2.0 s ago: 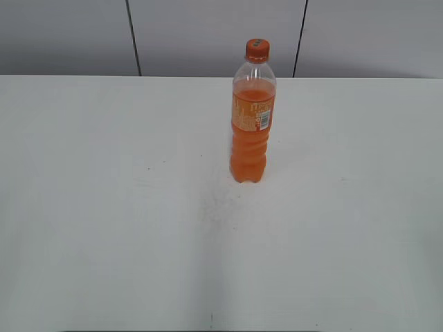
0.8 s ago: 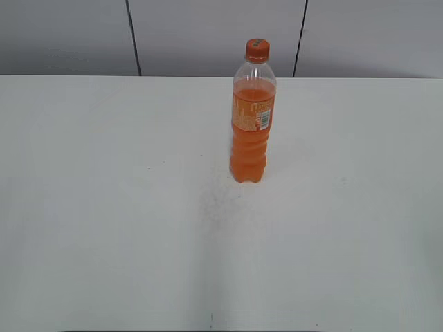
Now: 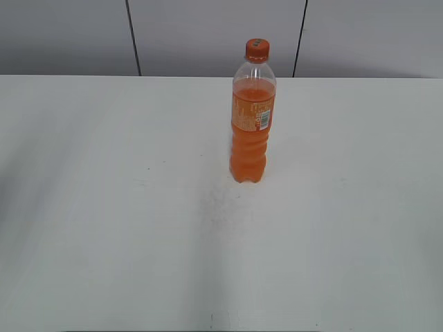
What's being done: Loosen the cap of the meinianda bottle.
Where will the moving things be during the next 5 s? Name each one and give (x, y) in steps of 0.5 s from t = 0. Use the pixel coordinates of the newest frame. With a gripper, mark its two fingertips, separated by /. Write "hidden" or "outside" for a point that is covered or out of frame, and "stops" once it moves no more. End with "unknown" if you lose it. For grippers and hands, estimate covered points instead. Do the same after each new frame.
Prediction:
orange soda bottle: (252, 116) (252, 116) (252, 116) (252, 116) (252, 116) (252, 116) (252, 116) (252, 116) (252, 116) (248, 123) (235, 143)
orange bottle cap: (258, 50) (258, 50) (258, 50) (258, 50) (258, 50) (258, 50) (257, 50) (257, 50) (257, 50) (253, 57) (243, 79)
robot's left gripper: outside outside (100, 69)/(118, 88) (147, 96)/(156, 114) (175, 99)/(182, 128) (214, 113)/(219, 139) (246, 119)/(250, 141) (269, 122)/(273, 144) (270, 127)/(273, 143) (267, 129)/(269, 145) (253, 143)/(255, 163)

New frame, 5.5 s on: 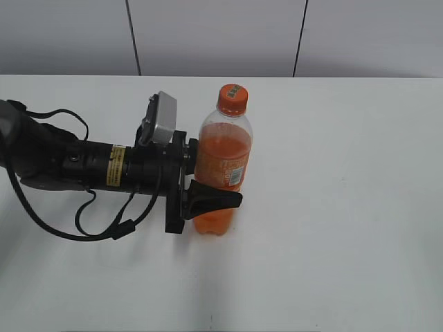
robot's right gripper: outside outside outside outside outside outside outside outside (383, 52)/(425, 66) (273, 46)/(313, 61) (208, 60)/(250, 76)

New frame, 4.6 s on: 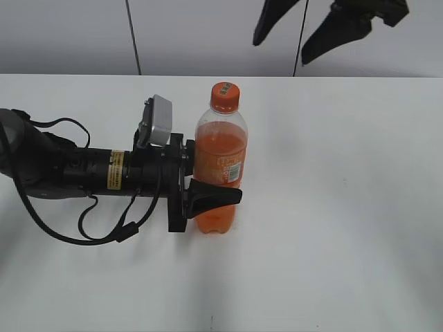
orange bottle cap: (225, 97) (225, 97) (225, 97) (223, 96) (223, 95) (222, 95) (221, 95) (219, 95) (216, 95) stops
robot's right gripper: (255, 43)/(295, 59) (204, 65)/(246, 80) (195, 87)/(237, 98) (200, 91)/(234, 100) (209, 92)/(233, 98) (212, 93)/(235, 96) (210, 98)/(229, 93) (213, 101)/(225, 90) (208, 103)/(219, 91) (214, 105)/(217, 89) (215, 108)/(210, 90)

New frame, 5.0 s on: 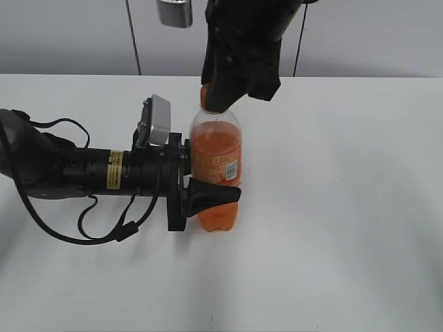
robot's right gripper: (215, 108)/(210, 90) (218, 109)/(207, 91) (217, 109)/(207, 90) (220, 120)/(208, 97) (215, 114)/(205, 83) (191, 63)/(215, 47) (211, 41)/(253, 53) (199, 77)/(240, 88) (197, 94)/(236, 103) (204, 96)/(229, 102) (204, 99)/(227, 99)

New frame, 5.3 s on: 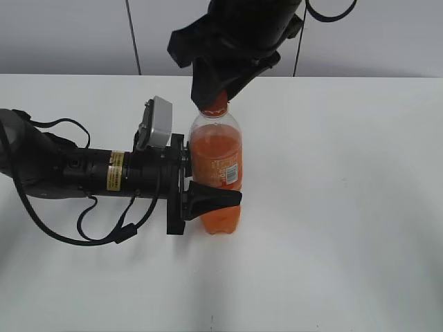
robot's right gripper: (199, 105)/(217, 98) (199, 112)/(205, 97) (205, 114)/(199, 95) (208, 114)/(195, 95) (209, 113)/(194, 94) (209, 113)/(195, 93) (208, 115)/(192, 90) (199, 102)/(185, 70) (145, 25)/(168, 9) (181, 25)/(220, 31) (199, 42)/(239, 50)

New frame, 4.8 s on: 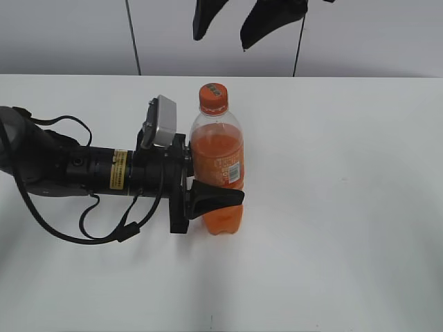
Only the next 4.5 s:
robot's right gripper: (200, 35)/(240, 44) (192, 54)/(232, 61) (192, 89)/(231, 95) (192, 89)/(230, 96) (191, 98)/(224, 103) (196, 100)/(222, 103) (197, 105)/(218, 99) (202, 111)/(211, 95) (208, 113)/(204, 93) (213, 113)/(199, 94)

